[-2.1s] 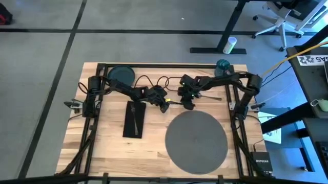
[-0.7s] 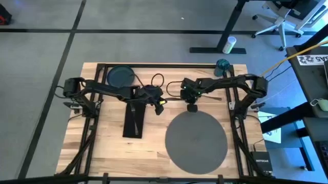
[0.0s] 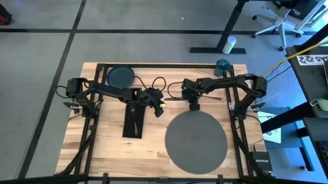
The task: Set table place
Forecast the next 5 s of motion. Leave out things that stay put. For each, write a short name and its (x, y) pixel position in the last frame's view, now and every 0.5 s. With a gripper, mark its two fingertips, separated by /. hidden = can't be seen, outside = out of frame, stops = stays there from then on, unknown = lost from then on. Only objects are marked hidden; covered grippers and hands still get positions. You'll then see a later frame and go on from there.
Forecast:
metal spoon: (207, 97) (207, 97) (207, 97) (207, 97) (207, 97) (207, 97) (206, 97) (202, 97) (206, 106) (207, 126) (209, 135)
metal table knife: (181, 99) (179, 99) (172, 102) stops
left gripper: (162, 107)/(163, 100) (162, 107)/(163, 100) (161, 109)/(163, 102) (161, 112)/(163, 105) (160, 115)/(162, 108) (160, 115)/(162, 108) (160, 116)/(162, 109) (160, 119)/(162, 111) (159, 126)/(162, 118) (157, 132)/(160, 125) (156, 135)/(159, 127)
right gripper: (188, 100)/(188, 98) (185, 100)/(185, 98) (178, 103)/(179, 98) (185, 102)/(186, 95) (195, 100)/(195, 92) (200, 98)/(200, 92) (200, 96)/(200, 94) (198, 95)/(199, 93) (201, 102)/(203, 100) (203, 120)/(205, 119) (205, 129)/(207, 128)

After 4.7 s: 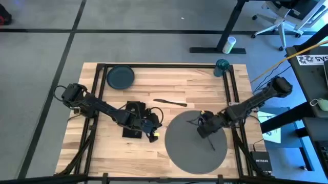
metal spoon: (207, 134) (210, 135) stops
left gripper: (156, 135)/(159, 128) (156, 134)/(159, 127) (154, 138)/(158, 130) (152, 141)/(156, 134) (151, 143)/(155, 135) (151, 143)/(155, 136) (151, 143)/(155, 136) (151, 143)/(156, 135) (154, 140)/(158, 131) (157, 138)/(162, 127) (160, 140)/(165, 128)
right gripper: (203, 128)/(205, 127) (206, 129)/(208, 128) (208, 130)/(210, 129) (209, 130)/(212, 129) (210, 130)/(212, 129) (209, 130)/(212, 128) (208, 130)/(213, 127) (205, 129)/(210, 123) (199, 123)/(202, 114) (193, 117)/(194, 107) (190, 112)/(191, 102)

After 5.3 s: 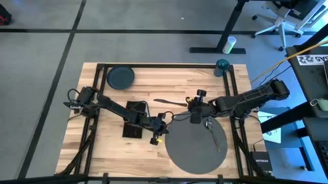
round gray placemat: (196, 142) (196, 142) (196, 142) (194, 142) (192, 140) (185, 135) (183, 134) stops
metal spoon: (213, 135) (213, 135) (213, 135) (211, 134) (208, 133) (202, 130) (199, 129) stops
left gripper: (161, 142)/(168, 128) (165, 133)/(170, 123) (167, 131)/(169, 126) (167, 129)/(168, 127) (166, 128)/(167, 126) (161, 127)/(162, 124) (160, 125)/(161, 116) (159, 120)/(159, 109) (158, 113)/(157, 104) (159, 111)/(157, 103) (159, 110)/(158, 104)
right gripper: (188, 110)/(190, 100) (187, 106)/(188, 96) (184, 107)/(186, 96) stops

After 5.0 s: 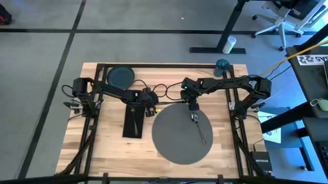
metal table knife: (171, 103) (171, 103) (170, 102) (170, 102) (170, 101) (170, 101) (170, 101) (171, 99) (173, 97) (175, 99) (177, 102)
right gripper: (184, 105)/(184, 96) (184, 105)/(184, 96) (183, 105)/(182, 97) (181, 104)/(181, 97) (181, 103)/(181, 97) (183, 101)/(182, 97) (183, 100)/(183, 97) (184, 98)/(183, 96) (183, 97)/(183, 95) (187, 100)/(187, 98) (191, 105)/(191, 103)

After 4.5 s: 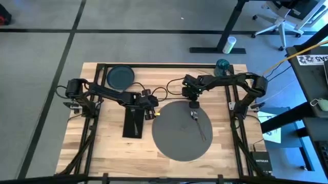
metal table knife: (175, 99) (177, 102) (179, 109) (183, 122) (185, 126) (184, 128) (184, 128) (184, 129) stops
left gripper: (158, 114)/(156, 105) (156, 116)/(155, 106) (154, 117)/(154, 107) (151, 117)/(152, 106) (150, 117)/(151, 106) (150, 118)/(151, 107) (150, 118)/(151, 107) (150, 119)/(151, 108) (150, 119)/(151, 108) (149, 120)/(151, 110) (151, 126)/(153, 115)
right gripper: (187, 100)/(187, 98) (191, 105)/(191, 103) (194, 114)/(195, 112) (195, 131)/(196, 129) (193, 140)/(195, 139) (191, 144)/(193, 142) (191, 143)/(193, 142) (192, 144)/(194, 142) (192, 142)/(195, 139) (190, 142)/(196, 135) (186, 136)/(189, 128)

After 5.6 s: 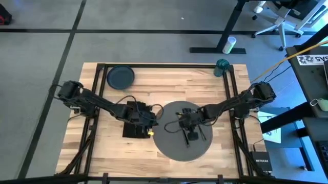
left gripper: (152, 133)/(156, 122) (156, 140)/(160, 128) (157, 135)/(159, 129) (157, 133)/(158, 130) (157, 132)/(158, 130) (156, 132)/(157, 130) (156, 132)/(157, 130) (155, 132)/(156, 130) (155, 132)/(156, 130) (154, 137)/(156, 132) (153, 144)/(157, 135)
right gripper: (181, 129)/(180, 119) (180, 129)/(179, 119) (181, 129)/(181, 121) (182, 128)/(182, 121) (183, 128)/(183, 122) (183, 129)/(183, 124) (182, 131)/(183, 126) (182, 133)/(183, 129) (182, 133)/(183, 129) (181, 130)/(182, 125) (179, 127)/(180, 121)

